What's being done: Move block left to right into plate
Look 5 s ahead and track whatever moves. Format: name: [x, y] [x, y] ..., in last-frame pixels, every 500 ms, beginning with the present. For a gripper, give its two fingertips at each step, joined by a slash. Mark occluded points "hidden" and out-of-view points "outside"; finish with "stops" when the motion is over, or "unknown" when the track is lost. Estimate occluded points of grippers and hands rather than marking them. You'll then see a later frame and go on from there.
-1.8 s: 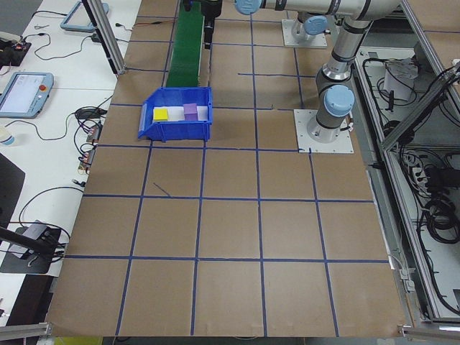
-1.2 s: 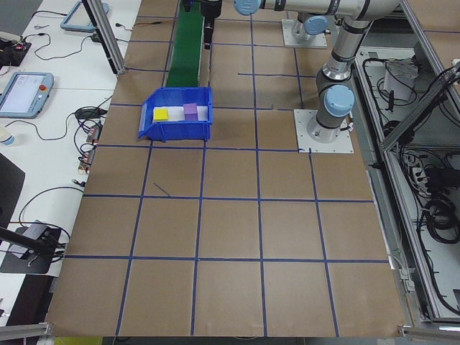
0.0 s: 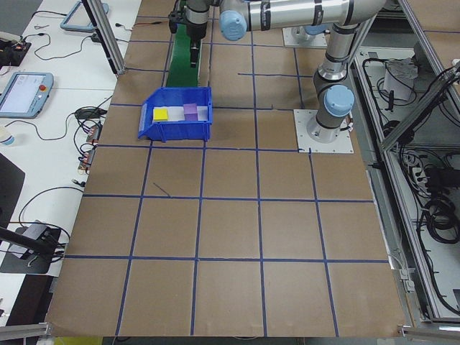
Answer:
yellow block: [160, 115] [160, 115] [160, 115] [161, 115] [164, 115] [167, 115] [170, 116] [173, 115] [170, 106] [166, 95] [164, 84]
robot's left gripper: [193, 66]/[194, 52] [161, 96]/[162, 81] [144, 115]/[145, 100] [149, 125]/[149, 110] [155, 125]/[155, 111] [159, 123]/[159, 108] [162, 123]/[162, 109] [170, 124]/[169, 110] [178, 121]/[178, 117] [170, 115]/[170, 112] [166, 85]/[167, 82]

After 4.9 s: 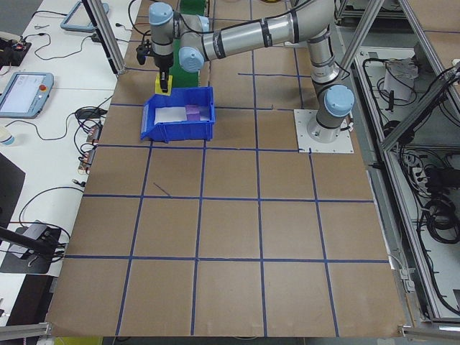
yellow block: [163, 85] [170, 80] [176, 76] [181, 71] [182, 67] [182, 63] [183, 58] [184, 53] [184, 49] [185, 45] [185, 42]
purple block: [192, 112] [192, 112] [192, 112] [192, 112] [192, 112] [192, 112] [192, 112] [193, 113] [191, 111] [188, 110] [184, 101]
robot's left gripper: [165, 89]/[166, 86] [177, 74]/[178, 70] [181, 79]/[185, 67] [177, 70]/[182, 58] [170, 92]/[171, 77] [177, 106]/[176, 90] [184, 116]/[180, 101] [189, 120]/[182, 106] [191, 122]/[186, 110] [192, 119]/[189, 113] [175, 108]/[173, 102]

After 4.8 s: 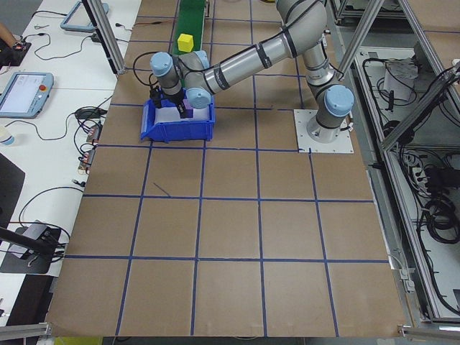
yellow block: [185, 42] hidden hidden hidden hidden hidden hidden [188, 17] [189, 14] [190, 11] [190, 8]
purple block: [187, 109] [181, 89] [175, 71] [178, 73] [181, 75] [182, 74] [182, 69] [183, 65] [183, 61] [184, 57] [184, 53]
robot's left gripper: [184, 115]/[182, 108] [166, 92]/[165, 85] [172, 76]/[173, 71] [180, 81]/[181, 73] [178, 81]/[180, 68] [177, 72]/[179, 59] [193, 49]/[195, 36] [213, 58]/[214, 44] [215, 56]/[216, 42] [218, 52]/[219, 38] [220, 51]/[223, 37]
robot's right gripper: outside outside outside outside outside [180, 1]/outside [181, 2]/outside [181, 3]/outside [181, 4]/outside [182, 8]/[186, 4] [184, 11]/[187, 8]

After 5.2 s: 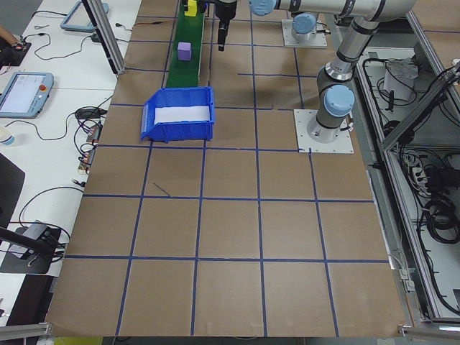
purple block: [185, 51] [185, 47] [185, 43] [186, 39] [186, 35] [187, 31] [188, 28] [188, 24] [189, 20] [189, 17] [190, 13]
robot's right gripper: [187, 12]/[189, 8] [191, 7]/[192, 4] outside outside outside outside outside outside outside outside [182, 6]/[185, 4]

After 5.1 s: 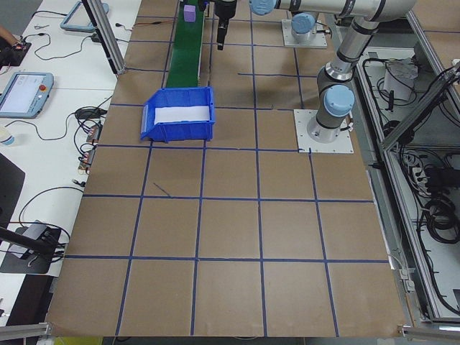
robot's right gripper: [182, 7]/[185, 5] [184, 11]/[187, 8] [190, 10]/[191, 8] outside outside outside outside outside outside outside outside

